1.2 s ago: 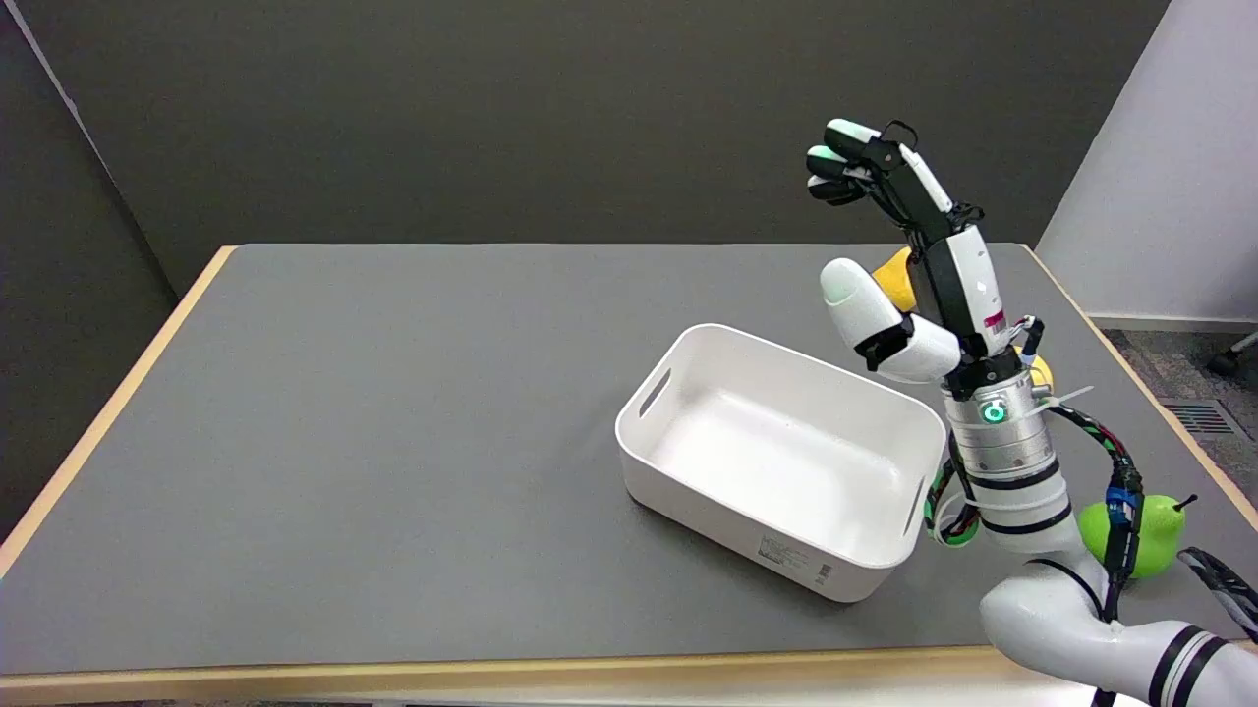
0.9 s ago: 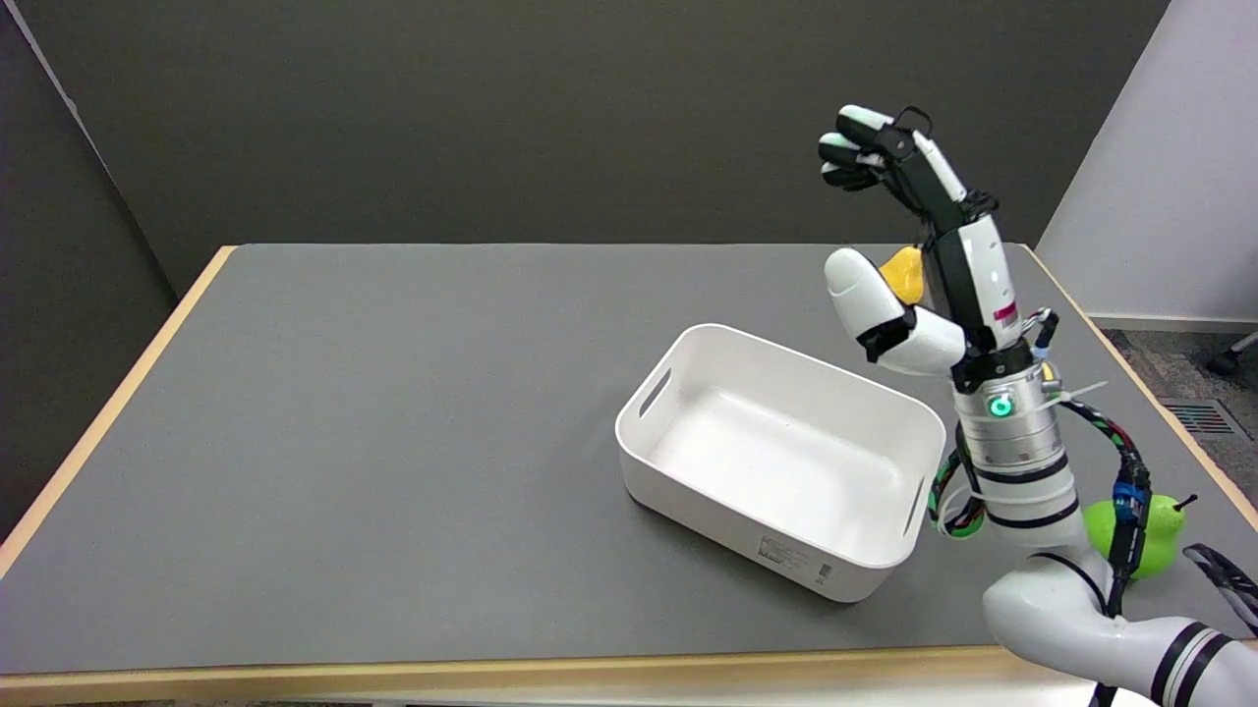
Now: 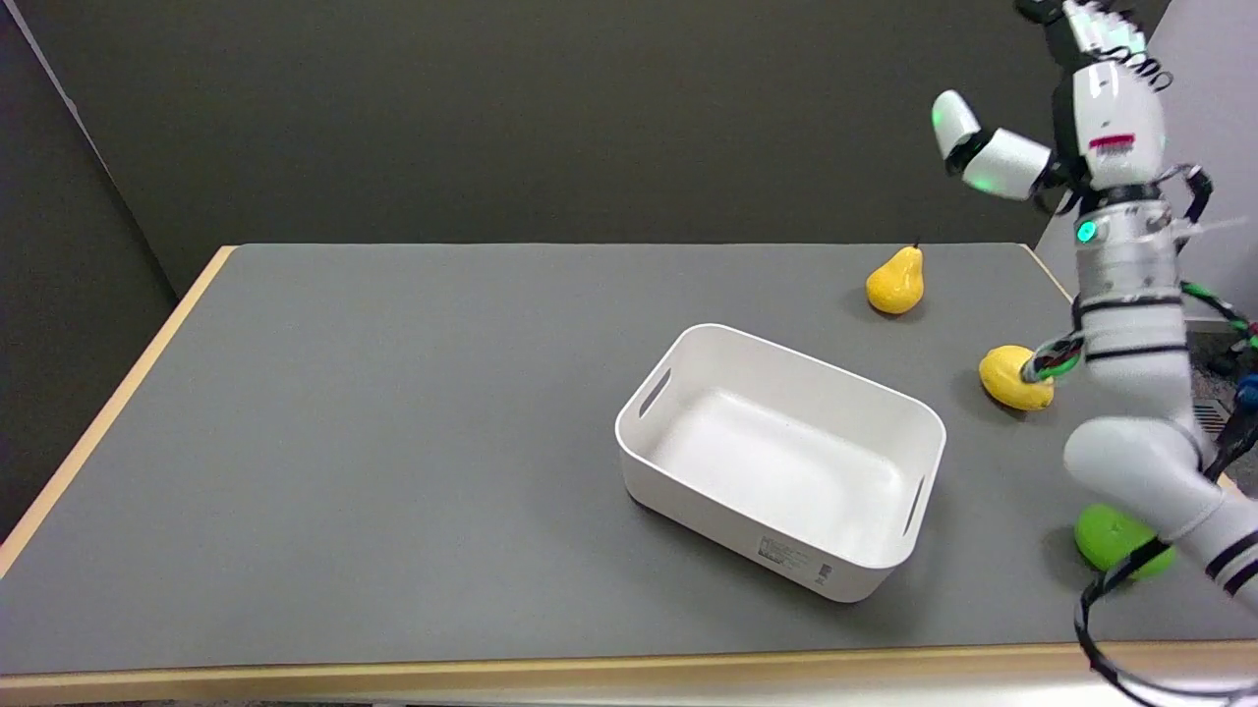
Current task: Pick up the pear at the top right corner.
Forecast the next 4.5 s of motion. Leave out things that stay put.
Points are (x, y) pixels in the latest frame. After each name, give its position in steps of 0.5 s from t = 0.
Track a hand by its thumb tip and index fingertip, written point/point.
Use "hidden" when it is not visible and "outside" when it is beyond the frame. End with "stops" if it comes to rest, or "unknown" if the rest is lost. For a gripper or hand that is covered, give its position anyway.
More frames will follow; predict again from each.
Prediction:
yellow pear: (896, 283) (896, 283) (896, 283) (896, 283) (896, 283) (896, 283) (895, 282) (886, 282) (868, 271) (859, 208)
white robot hand: (946, 100)/(1026, 0) (932, 121)/(1002, 48) (919, 143)/(979, 97) (911, 187)/(963, 158) (898, 233)/(949, 214) (882, 261)/(933, 244) (867, 281)/(918, 262) (851, 294)/(900, 266) (841, 302)/(880, 253) (831, 243)/(871, 190)

